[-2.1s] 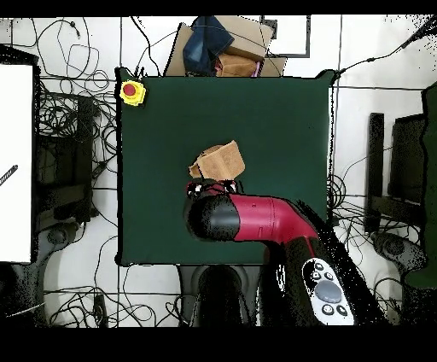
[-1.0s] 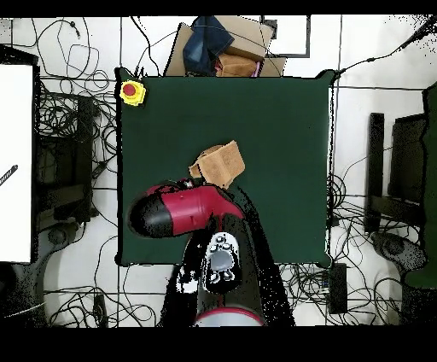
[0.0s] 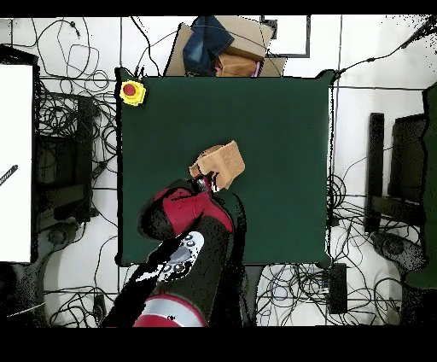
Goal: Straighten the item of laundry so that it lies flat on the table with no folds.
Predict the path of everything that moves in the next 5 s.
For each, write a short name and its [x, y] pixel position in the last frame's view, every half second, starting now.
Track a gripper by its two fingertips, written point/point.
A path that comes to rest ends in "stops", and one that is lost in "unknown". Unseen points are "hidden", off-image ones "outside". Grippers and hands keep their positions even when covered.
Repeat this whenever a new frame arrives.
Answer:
gripper: [200, 177]/[211, 172] [198, 168]/[209, 164] [202, 171]/[212, 168] [202, 172]/[212, 170] [201, 173]/[210, 170] [199, 177]/[207, 176] [205, 180]/[212, 179] [220, 177]/[228, 176] [222, 178]/[230, 177] [218, 176]/[226, 175] [216, 176]/[225, 176]

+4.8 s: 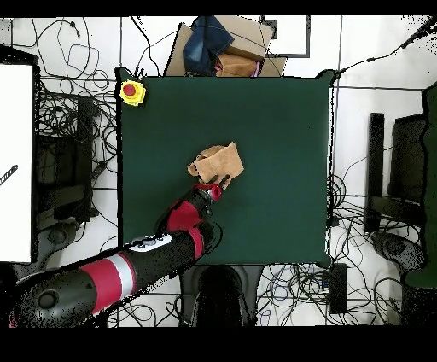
gripper: [217, 176]/[225, 176] [214, 175]/[222, 174] [204, 171]/[213, 170] [196, 173]/[204, 173] [195, 180]/[204, 180] [196, 181]/[205, 181] [196, 178]/[205, 179] [196, 176]/[205, 178] [200, 177]/[208, 179] [210, 183]/[218, 186] [212, 187]/[220, 190]

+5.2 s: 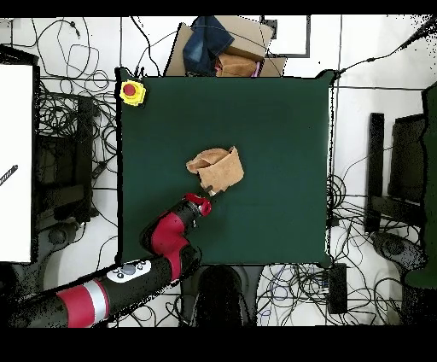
gripper: [212, 187]/[220, 190] [212, 187]/[220, 190] [207, 186]/[214, 189] [203, 184]/[211, 188] [205, 185]/[212, 189] [210, 186]/[218, 191] [214, 189]/[222, 194] [216, 187]/[223, 193] [218, 189]/[218, 189] [214, 189]/[214, 189] [204, 189]/[204, 189]

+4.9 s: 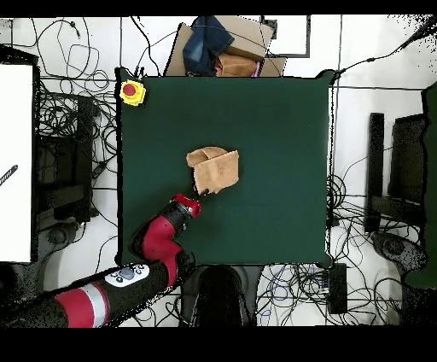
tan towel: [214, 169] [206, 167] [218, 183] [218, 195] [214, 195] [180, 201] [141, 212] [148, 202] [181, 197] [204, 197] [201, 202]
gripper: [205, 189]/[205, 189] [210, 188]/[210, 188] [229, 199]/[229, 199] [220, 214]/[220, 214] [210, 215]/[210, 215] [178, 213]/[178, 213] [131, 226]/[131, 226] [138, 223]/[138, 223] [189, 206]/[189, 206] [225, 208]/[225, 208] [213, 215]/[213, 215]

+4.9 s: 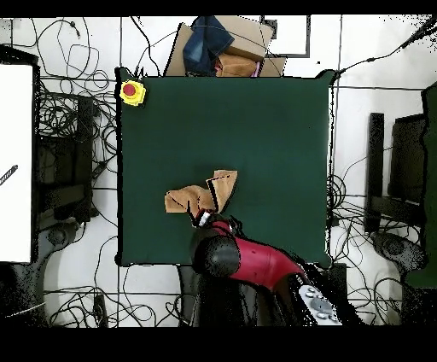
tan towel: [202, 197] [199, 220] [219, 220] [216, 217] [224, 219] [240, 206] [235, 214] [229, 224] [226, 248] [227, 259] [232, 250]
gripper: [216, 211]/[216, 211] [204, 240]/[204, 240] [219, 242]/[219, 242] [229, 234]/[229, 234] [232, 232]/[232, 232] [251, 221]/[251, 221] [244, 227]/[244, 227] [241, 243]/[241, 243] [242, 268]/[242, 268] [248, 277]/[248, 277] [254, 243]/[254, 243]

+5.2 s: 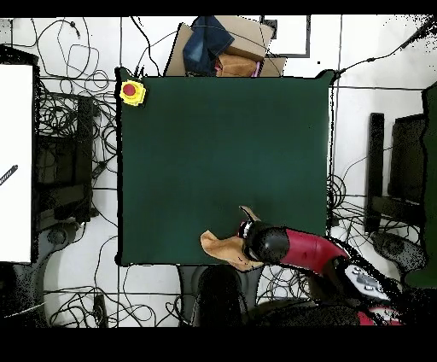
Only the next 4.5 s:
tan towel: [235, 244] [237, 240] [238, 228] [241, 201] [246, 183] [246, 183] [248, 186] [255, 186] [261, 187] [259, 196]
gripper: [254, 228]/[254, 228] [243, 211]/[243, 211] [243, 198]/[243, 198] [257, 169]/[257, 169] [262, 161]/[262, 161] [256, 169]/[256, 169] [271, 180]/[271, 180] [291, 184]/[291, 184] [294, 184]/[294, 184] [270, 235]/[270, 235]

